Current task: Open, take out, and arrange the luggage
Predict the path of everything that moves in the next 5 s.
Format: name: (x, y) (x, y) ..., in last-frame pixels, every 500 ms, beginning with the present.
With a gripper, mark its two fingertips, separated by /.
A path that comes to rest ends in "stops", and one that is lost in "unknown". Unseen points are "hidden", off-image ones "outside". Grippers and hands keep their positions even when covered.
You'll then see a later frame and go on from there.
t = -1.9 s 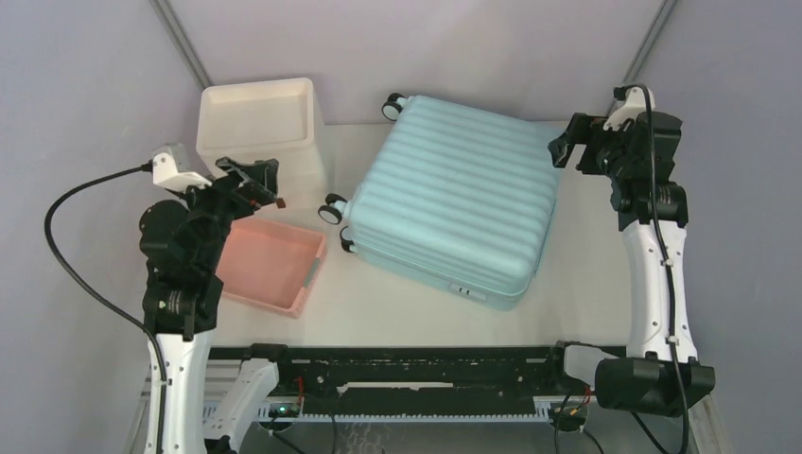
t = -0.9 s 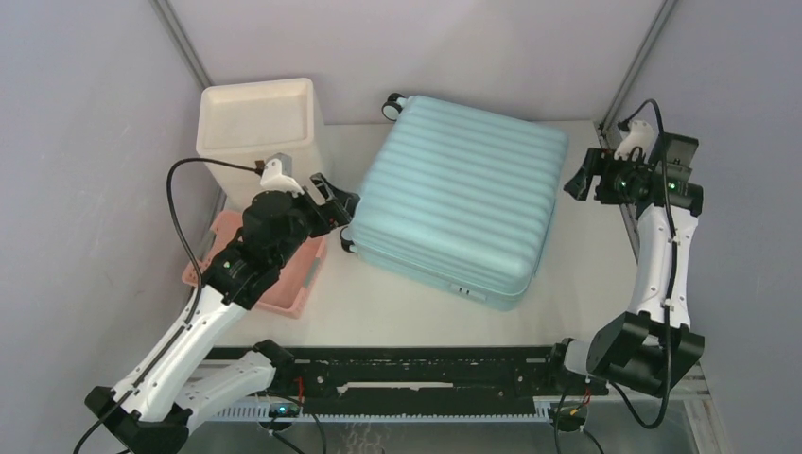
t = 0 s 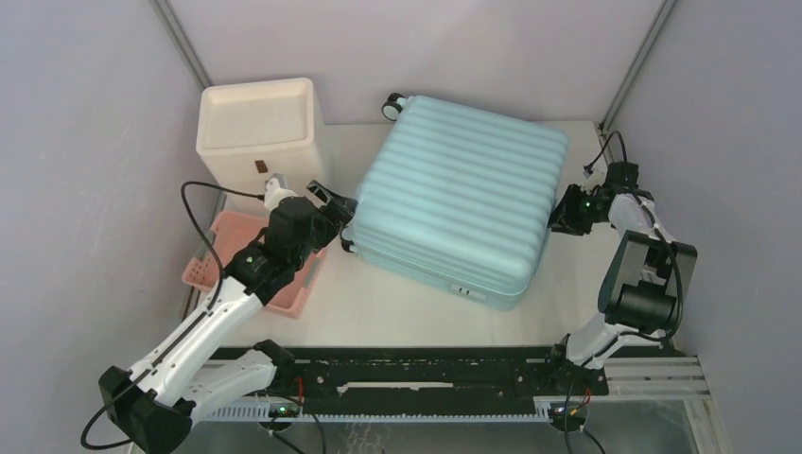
light blue ribbed suitcase: (455, 201) (462, 199) (498, 185) (499, 180) (500, 177) (500, 177) (464, 183) (441, 186) (445, 184) stops
robot's left gripper: (333, 224)/(354, 202) (356, 208)/(375, 188) (387, 159)/(408, 142) (372, 129)/(395, 115) (352, 177)/(357, 175) (379, 207)/(384, 205) (358, 198)/(368, 194) (342, 172)/(353, 168) (357, 132)/(368, 127) (380, 118)/(390, 111) (348, 81)/(369, 72)
robot's right gripper: (543, 224)/(550, 228) (555, 229)/(557, 230) (568, 237)/(570, 239) (569, 231)/(595, 244) (633, 167)/(655, 166) (614, 163)/(627, 159) (544, 203)/(553, 197) (532, 216)/(543, 208) (549, 226)/(561, 217) (540, 227)/(554, 214) (519, 246)/(532, 229)

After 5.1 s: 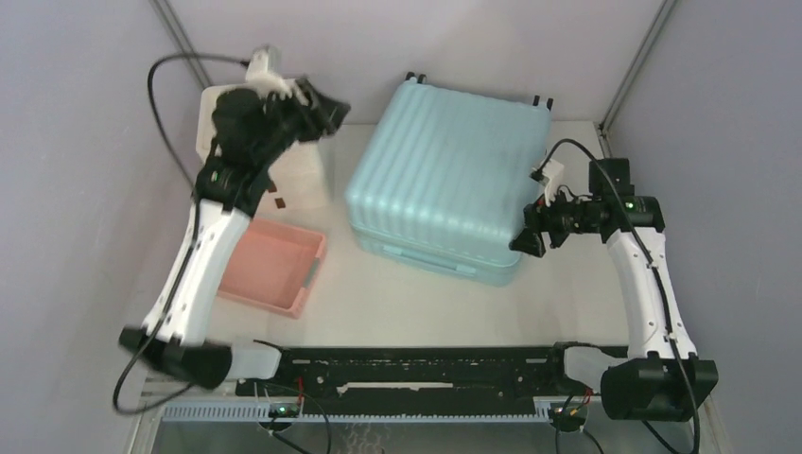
light blue ribbed suitcase: (450, 182) (433, 172) stops
robot's left gripper: (330, 108)/(350, 104) (367, 215)/(383, 223) (389, 219)/(404, 230) (383, 222)/(399, 233) (381, 220)/(397, 231) (380, 219)/(396, 230) (380, 219)/(396, 230) (378, 218)/(395, 229) (377, 217)/(394, 228) (389, 235)/(404, 246) (403, 230)/(417, 242)
robot's right gripper: (508, 245)/(523, 229) (495, 232)/(505, 218) (512, 269)/(513, 251) (501, 269)/(502, 256) (492, 257)/(495, 246) (490, 253)/(492, 247) (489, 252)/(492, 245) (490, 251)/(491, 249) (494, 250)/(495, 249) (492, 260)/(493, 258) (485, 269)/(486, 268)

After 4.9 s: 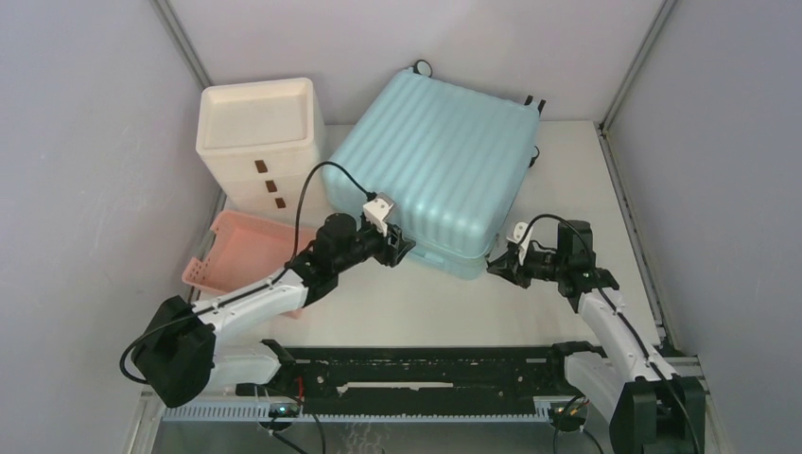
robot's left gripper: (401, 230)/(415, 242) (409, 228)/(422, 240) (410, 229)/(423, 240) (408, 232)/(423, 244) (420, 251)/(436, 267) (427, 262)/(444, 273) (430, 270)/(447, 279) (445, 264)/(462, 273) (449, 266)/(463, 272) (456, 263)/(464, 266) (460, 265)/(460, 265)
robot's right gripper: (486, 268)/(486, 267) (478, 275)/(479, 274) (464, 277)/(465, 277) (447, 287)/(448, 282) (488, 302)/(492, 277) (495, 289)/(500, 272) (502, 277)/(511, 263) stops

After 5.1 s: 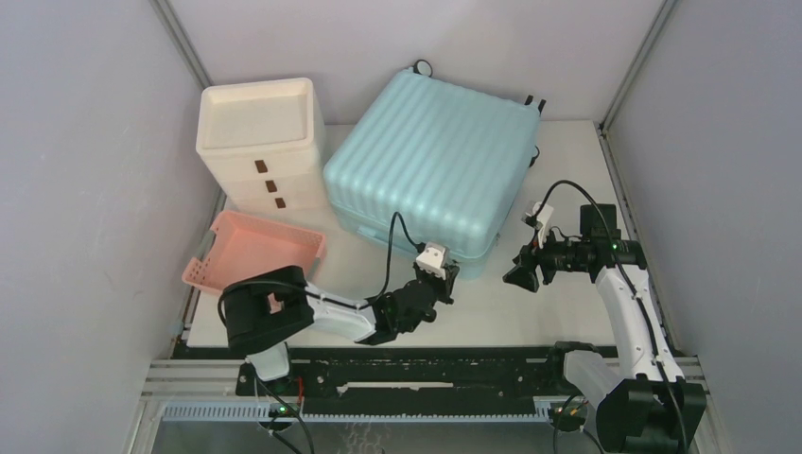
robot's left gripper: (458, 267)/(458, 267) (448, 265)/(448, 265) (431, 258)/(431, 258) (404, 247)/(404, 247) (376, 236)/(376, 236) (354, 229)/(354, 229) (336, 222)/(336, 222) (330, 214)/(330, 214) (307, 216)/(324, 212) (327, 246)/(351, 249) (294, 253)/(321, 253)
robot's right gripper: (503, 278)/(512, 262) (503, 278)/(512, 262) (503, 279)/(512, 262) (503, 279)/(512, 262) (503, 279)/(512, 263) (503, 279)/(512, 263) (503, 279)/(512, 263) (502, 280)/(511, 263) (503, 279)/(512, 263) (487, 306)/(488, 276) (408, 294)/(402, 263)

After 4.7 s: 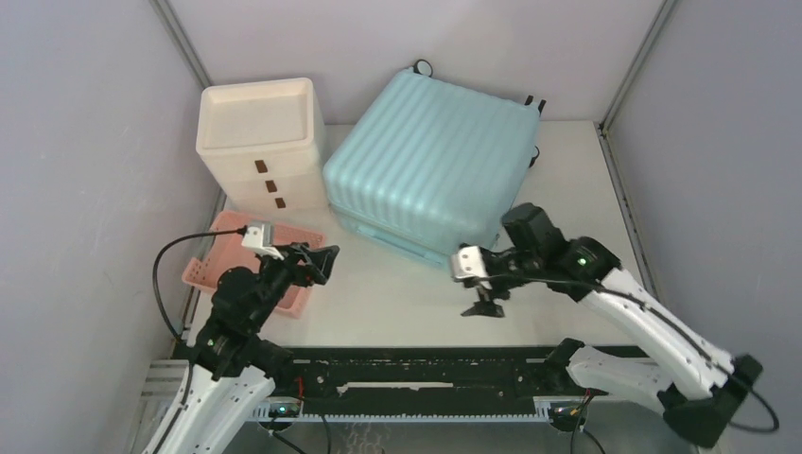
light blue ribbed suitcase: (432, 172) (432, 172) (432, 172) (438, 173) (473, 177) (487, 183) (493, 187) stops
robot's left gripper: (310, 243)/(336, 245) (287, 257)/(313, 256) (286, 259)/(312, 258) (310, 257)/(332, 260) (367, 269)/(383, 280) (398, 269)/(413, 282) (419, 276)/(430, 289) (421, 276)/(430, 284) (426, 280)/(427, 281) stops
robot's right gripper: (461, 314)/(452, 280) (394, 272)/(394, 248) (390, 258)/(392, 243) (404, 253)/(404, 253) (479, 269)/(479, 269) (501, 280)/(501, 280) stops

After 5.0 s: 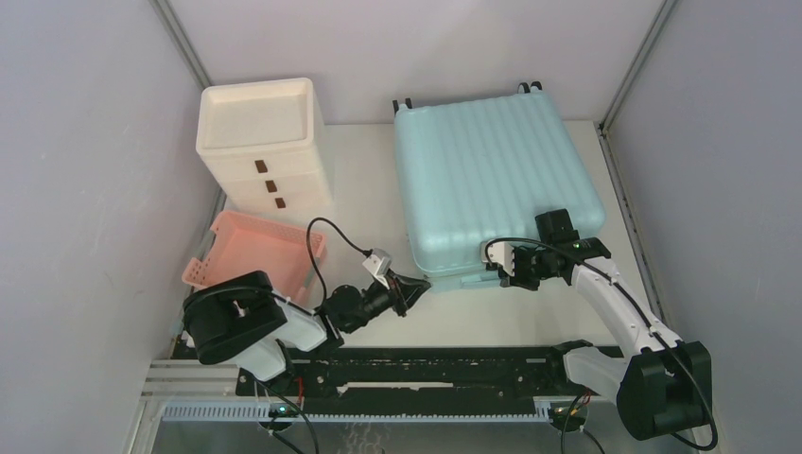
light blue ribbed suitcase: (493, 187) (493, 187) (493, 187) (493, 186) (494, 186) (495, 185) (498, 184) (507, 189) stops
robot's left gripper: (429, 281)/(430, 282) (431, 280)/(431, 280) (424, 279)/(424, 279) (418, 275)/(418, 275) (415, 272)/(415, 272) (405, 257)/(405, 257) (397, 236)/(397, 236) (398, 231)/(398, 231) (417, 266)/(428, 283) (423, 257)/(435, 273) (432, 252)/(437, 260)
robot's right gripper: (502, 281)/(502, 281) (502, 280)/(502, 280) (502, 280)/(502, 280) (501, 280)/(501, 280) (500, 279)/(500, 279) (501, 278)/(501, 278) (507, 276)/(507, 276) (524, 281)/(524, 281) (534, 283)/(534, 283) stops

